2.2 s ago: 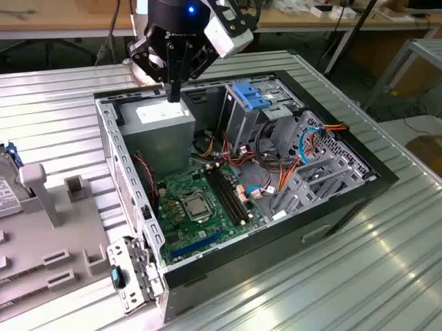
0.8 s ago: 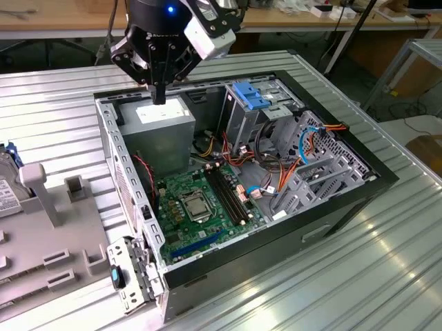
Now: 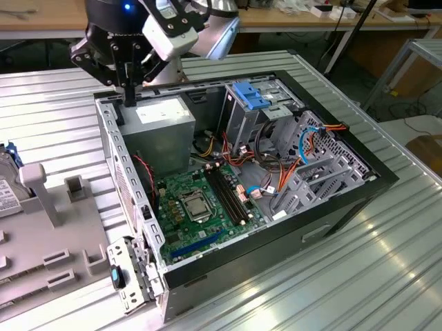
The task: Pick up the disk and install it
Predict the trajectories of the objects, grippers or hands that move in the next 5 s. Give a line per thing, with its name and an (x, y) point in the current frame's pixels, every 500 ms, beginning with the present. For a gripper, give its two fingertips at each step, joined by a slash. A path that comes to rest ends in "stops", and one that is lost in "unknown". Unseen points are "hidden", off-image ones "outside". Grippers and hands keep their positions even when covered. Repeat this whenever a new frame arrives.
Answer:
gripper: (137, 105)/(137, 105) (114, 104)/(113, 104) (90, 106)/(90, 106) (68, 108)/(67, 108) (42, 109)/(42, 110) (11, 113)/(10, 113) outside outside outside stops

